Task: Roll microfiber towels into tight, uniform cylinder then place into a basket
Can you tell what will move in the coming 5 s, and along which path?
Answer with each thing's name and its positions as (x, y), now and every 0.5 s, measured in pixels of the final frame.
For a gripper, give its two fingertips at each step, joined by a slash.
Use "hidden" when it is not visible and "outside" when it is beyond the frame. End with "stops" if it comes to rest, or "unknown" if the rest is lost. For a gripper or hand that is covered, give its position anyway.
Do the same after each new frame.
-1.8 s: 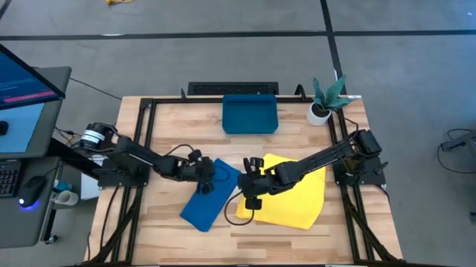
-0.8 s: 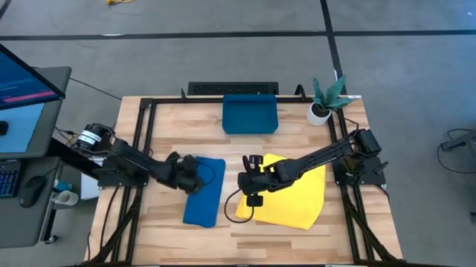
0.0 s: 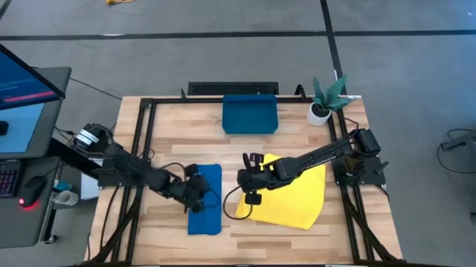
blue microfiber towel: (205, 199) (208, 189) (208, 182) stops
robot's left gripper: (210, 186)/(211, 189) (213, 176)/(214, 180) (213, 172)/(213, 175) (211, 191)/(211, 195) (209, 203)/(209, 207) (202, 214)/(202, 218) (201, 214)/(201, 220) (203, 212)/(203, 222) (203, 209)/(202, 218) (202, 208)/(201, 216) (202, 210)/(202, 214)
robot's right gripper: (243, 181)/(243, 177) (243, 185)/(243, 180) (243, 188)/(244, 183) (238, 204)/(237, 200) (237, 209)/(236, 205) (233, 209)/(232, 204) (232, 212)/(229, 202) (228, 216)/(224, 206) (226, 215)/(223, 206) (227, 214)/(224, 206) (226, 207)/(225, 205)

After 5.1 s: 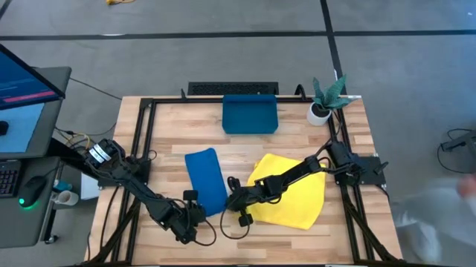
blue microfiber towel: (207, 183) (214, 191) (214, 191) (214, 191) (214, 190) stops
robot's left gripper: (202, 210)/(202, 213) (200, 220)/(200, 222) (203, 223)/(203, 226) (207, 223)/(206, 233) (209, 217)/(208, 228) (212, 214)/(212, 224) (215, 221)/(213, 232) (211, 210)/(211, 220) (210, 207)/(210, 217) (214, 209)/(215, 220) (211, 205)/(212, 211)
robot's right gripper: (226, 207)/(226, 207) (230, 218)/(230, 217) (229, 216)/(229, 216) (227, 213)/(227, 212) (226, 209)/(226, 208) (227, 206)/(227, 205) (226, 201)/(226, 201) stops

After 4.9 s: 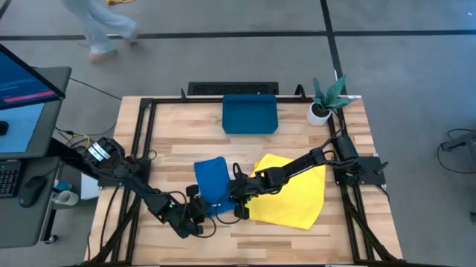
robot's right gripper: (228, 202)/(228, 201) (228, 202)/(228, 201) (228, 202)/(228, 201) (229, 202)/(229, 201) (229, 202)/(229, 196) (238, 209)/(236, 201) (231, 215)/(228, 207) (231, 211)/(228, 203) (231, 206)/(230, 200) stops

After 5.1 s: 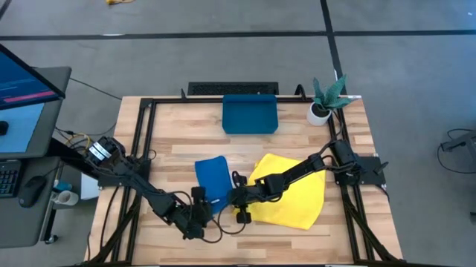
blue microfiber towel: (214, 185) (216, 190) (219, 195) (220, 195) (219, 187) (218, 186) (218, 186) (218, 183) (220, 182) stops
robot's left gripper: (213, 206)/(213, 217) (210, 204)/(210, 214) (208, 214)/(208, 215) (202, 225)/(202, 226) (203, 226)/(203, 226) (210, 218)/(210, 218) (214, 211)/(214, 211) (212, 203)/(212, 203) stops
robot's right gripper: (231, 203)/(231, 202) (231, 203)/(231, 202) (234, 216)/(233, 216) (234, 218)/(234, 217) (229, 207)/(229, 207) (229, 206)/(229, 205) (229, 206)/(229, 205) (229, 204)/(230, 203) (229, 207)/(231, 202) (233, 209)/(232, 201) (229, 211)/(227, 203)

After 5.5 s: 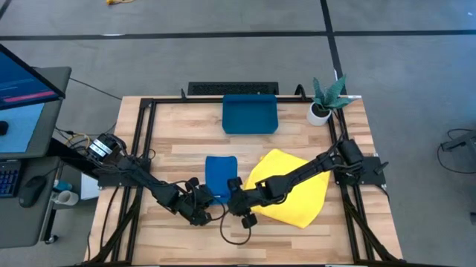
robot's left gripper: (211, 200)/(211, 200) (211, 200)/(211, 200) (211, 200)/(211, 200) (211, 200)/(211, 200) (210, 200)/(211, 200) (210, 200)/(210, 200) (210, 200)/(210, 200) (209, 199)/(210, 202) (208, 204)/(208, 207) (208, 212)/(208, 215) (209, 208)/(209, 211)
robot's right gripper: (229, 209)/(227, 202) (229, 208)/(227, 201) (229, 208)/(227, 202) (230, 203)/(229, 196) (229, 203)/(227, 196) (229, 201)/(228, 194) (230, 200)/(229, 193) (230, 200)/(230, 196) (229, 206)/(228, 205) (228, 205)/(228, 204) (227, 201)/(227, 200)

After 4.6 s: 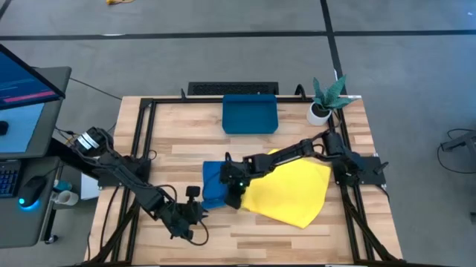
robot's left gripper: (208, 213)/(208, 215) (210, 206)/(209, 211) (211, 199)/(210, 206) (209, 196)/(209, 200) (209, 199)/(209, 200) (209, 201)/(209, 201) (209, 201)/(209, 202) (210, 201)/(210, 202) (209, 205)/(209, 205) (212, 201)/(212, 202) (209, 200)/(210, 204)
robot's right gripper: (227, 202)/(227, 202) (227, 200)/(227, 199) (227, 199)/(227, 198) (227, 199)/(227, 199) (228, 205)/(229, 201) (231, 204)/(233, 197) (235, 204)/(233, 194) (228, 210)/(225, 203) (227, 200)/(227, 195) (227, 194)/(228, 189) (228, 194)/(229, 188)

